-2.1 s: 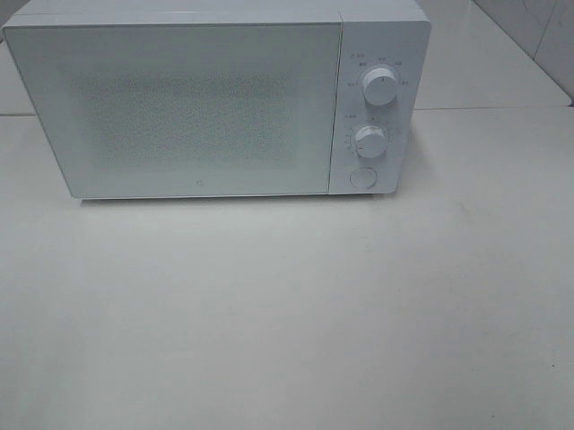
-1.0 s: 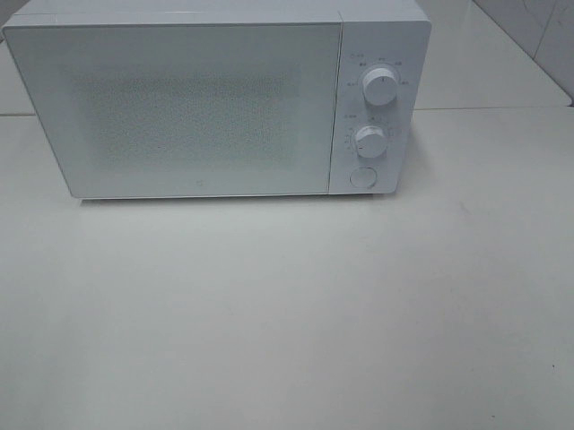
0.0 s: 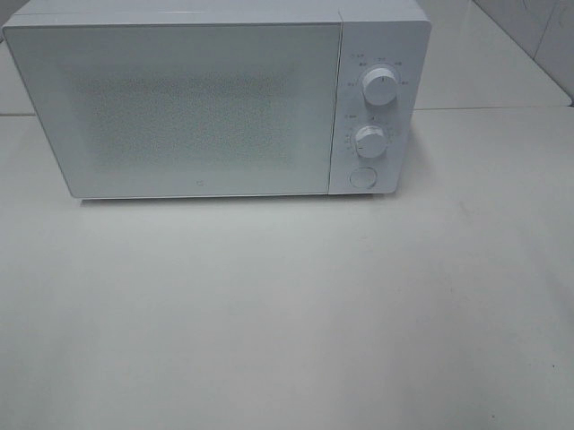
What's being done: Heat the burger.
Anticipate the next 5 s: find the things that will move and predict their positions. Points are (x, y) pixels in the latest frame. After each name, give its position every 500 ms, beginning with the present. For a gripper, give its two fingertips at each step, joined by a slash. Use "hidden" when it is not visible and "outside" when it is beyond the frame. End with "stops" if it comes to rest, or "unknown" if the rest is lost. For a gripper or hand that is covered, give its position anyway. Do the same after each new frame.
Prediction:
black robot gripper: outside outside (457, 125)/(465, 119) (429, 149)/(437, 145) (381, 191)/(390, 187) (386, 191)/(395, 189) (401, 193)/(406, 199) (399, 196)/(402, 203) (376, 203)/(378, 211) (375, 183)/(377, 190) (366, 178)/(368, 185)

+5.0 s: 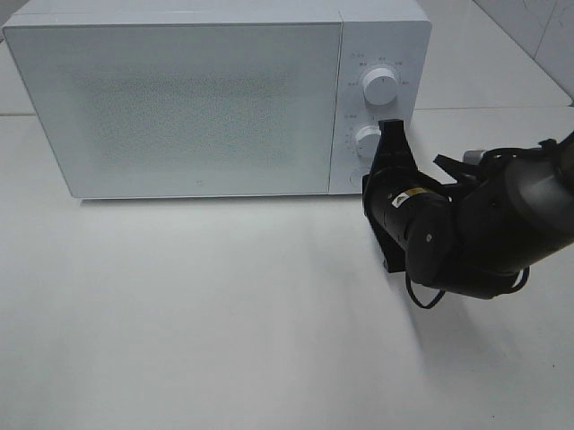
white microwave door: (186, 111) (186, 111) (186, 111) (186, 111) (186, 111) (177, 127) (146, 169) (86, 212) (56, 224) stops
black robot gripper: (366, 178)/(368, 185) (361, 176)/(363, 183) (361, 175)/(363, 181) (361, 174)/(363, 180) (362, 174)/(363, 181) (359, 173)/(361, 179) (358, 172)/(360, 178) (358, 171)/(360, 178) (361, 165)/(363, 170) (366, 147)/(370, 149) (371, 130)/(377, 128)

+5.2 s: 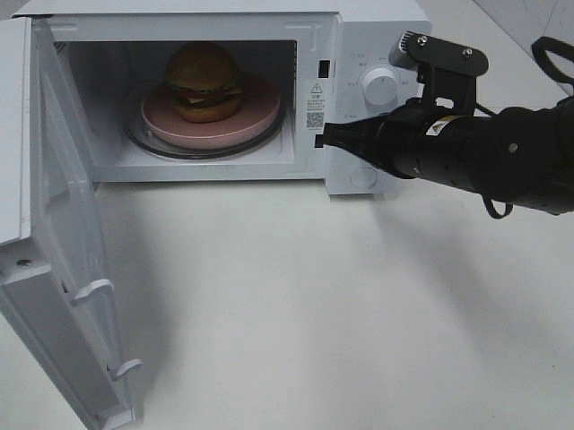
black robot gripper: (373, 123)/(380, 119) (375, 126)/(383, 113) (376, 136)/(383, 107) (373, 145)/(378, 97) (354, 153)/(356, 99) (325, 158)/(321, 105) (306, 147)/(299, 97) (283, 148)/(274, 99) (262, 152)/(251, 106) (247, 143)/(234, 99) (233, 145)/(222, 104)

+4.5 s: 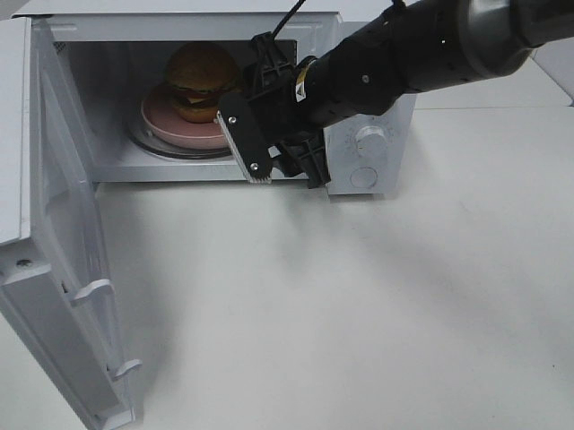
pink plate: (211, 110) (211, 110) (211, 110) (211, 110) (212, 111) (211, 114) (210, 117) (208, 120) (210, 126) (216, 135) (216, 139)
burger: (203, 82) (203, 82) (203, 82) (203, 82) (205, 83) (206, 85) (204, 88) (201, 90) (200, 95) (204, 104) (203, 105)
black robot gripper: (247, 143)/(234, 99) (233, 145)/(222, 104) (227, 149)/(217, 112) (221, 148)/(215, 126) (219, 149)/(216, 139) (217, 152)/(214, 143) (217, 156)/(214, 147) (218, 161)/(215, 152) (223, 169)/(221, 160) (236, 181)/(233, 171) (245, 187)/(242, 177)

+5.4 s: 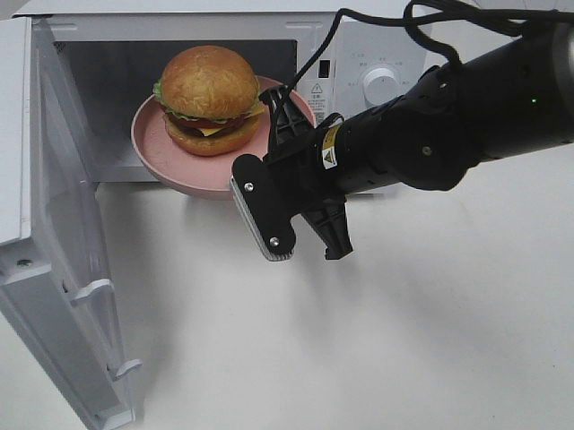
pink plate: (224, 137) (244, 137) (266, 157) (294, 183) (334, 204) (381, 216) (452, 207) (531, 195) (570, 197) hidden hidden
burger: (209, 101) (229, 95) (256, 111) (287, 134) (325, 154) (371, 163) (446, 153) (532, 151) (572, 163) hidden hidden
black robot gripper: (257, 188)/(253, 177) (278, 191)/(275, 179) (302, 213)/(298, 201) (333, 245)/(329, 232) (375, 273)/(369, 260) (422, 291)/(416, 277) (490, 279)/(484, 265) (556, 261)/(554, 247) (572, 255)/(572, 242) (572, 249)/(572, 236) (572, 241)/(572, 230)

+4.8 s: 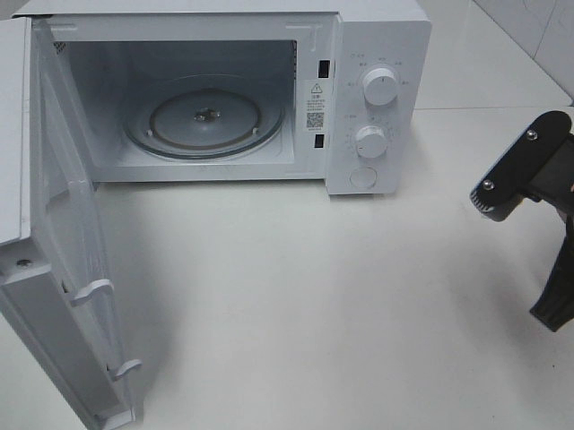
black robot gripper: (572, 245)/(572, 233) (572, 235)/(572, 224) (572, 231)/(572, 220) (572, 271)/(572, 260) (572, 302)/(572, 291) (572, 322)/(572, 308) (549, 331)/(572, 303) (539, 337)/(572, 304) outside outside outside

